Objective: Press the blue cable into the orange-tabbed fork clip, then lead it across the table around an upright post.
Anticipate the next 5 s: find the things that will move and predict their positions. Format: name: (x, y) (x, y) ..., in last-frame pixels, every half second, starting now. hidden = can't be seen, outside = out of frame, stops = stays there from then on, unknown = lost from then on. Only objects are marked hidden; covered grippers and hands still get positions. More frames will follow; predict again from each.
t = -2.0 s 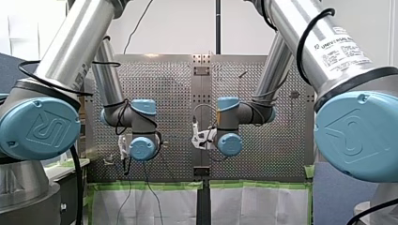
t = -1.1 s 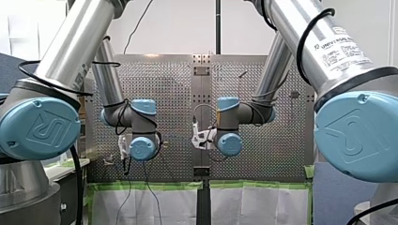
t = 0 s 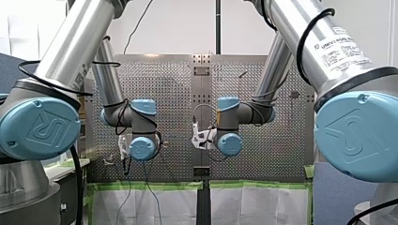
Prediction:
robot's left gripper: (156, 137) (156, 137) (156, 137) (156, 137) (154, 149) (154, 150) (154, 150) (150, 150) (145, 140) (143, 133) (142, 136)
robot's right gripper: (213, 133) (213, 133) (213, 133) (213, 133) (213, 132) (213, 131) (214, 125) (219, 125) (215, 113) (206, 126) (202, 139)

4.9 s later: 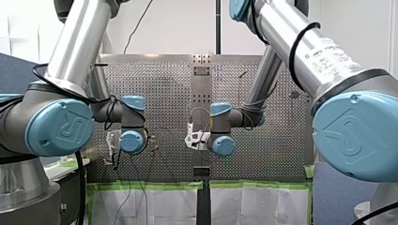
blue cable: (138, 174) (136, 177) (134, 180) stops
robot's left gripper: (143, 134) (133, 148) (137, 152) (140, 156) (139, 154) (142, 153) (141, 155) (141, 159) (139, 159) (140, 156) (140, 154)
robot's right gripper: (203, 137) (202, 150) (205, 165) (209, 161) (212, 160) (216, 163) stops

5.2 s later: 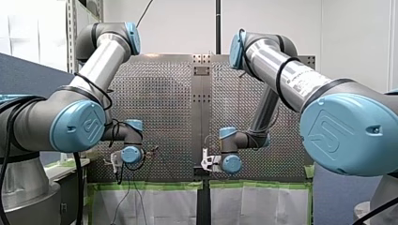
blue cable: (134, 180) (135, 179) (136, 178) (136, 178) (138, 178) (142, 176) (145, 174) stops

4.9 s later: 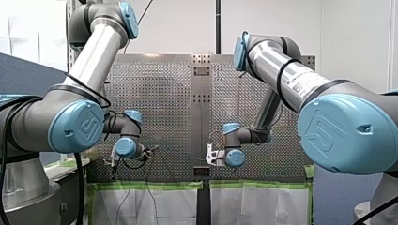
robot's left gripper: (146, 155) (146, 152) (157, 150) (170, 147) (173, 151) (173, 147) (172, 149) (170, 149) (169, 150) (167, 151) (171, 147)

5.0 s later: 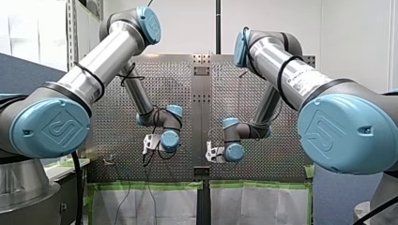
blue cable: (148, 171) (151, 162) (153, 153) (154, 145) (156, 142) (157, 138) (160, 138) (161, 138) (163, 137) stops
robot's left gripper: (171, 147) (182, 129) (184, 107) (183, 90) (183, 83) (189, 74) (200, 76) (205, 72) (212, 72) (214, 65) (220, 62)
robot's right gripper: (223, 156) (220, 139) (219, 117) (219, 91) (221, 64) (232, 39) (243, 38) (251, 42) (257, 43) (262, 47) (267, 52)

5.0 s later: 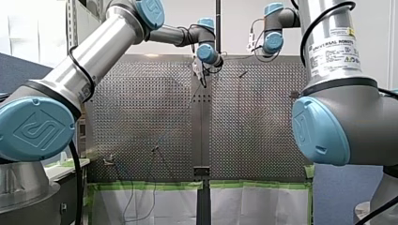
blue cable: (164, 135) (165, 134) (166, 134) (169, 135) (170, 135) (173, 133) (176, 130) (181, 127) (186, 123) (191, 118) (193, 116)
robot's left gripper: (220, 62) (223, 54) (224, 63) (226, 79) (227, 87) (223, 89) (223, 89) (223, 89) (221, 89) (218, 92) (217, 91)
robot's right gripper: (267, 52) (271, 55) (270, 58) (268, 73) (263, 88) (268, 99) (267, 126) (272, 141) (279, 153) (285, 163) (293, 170)

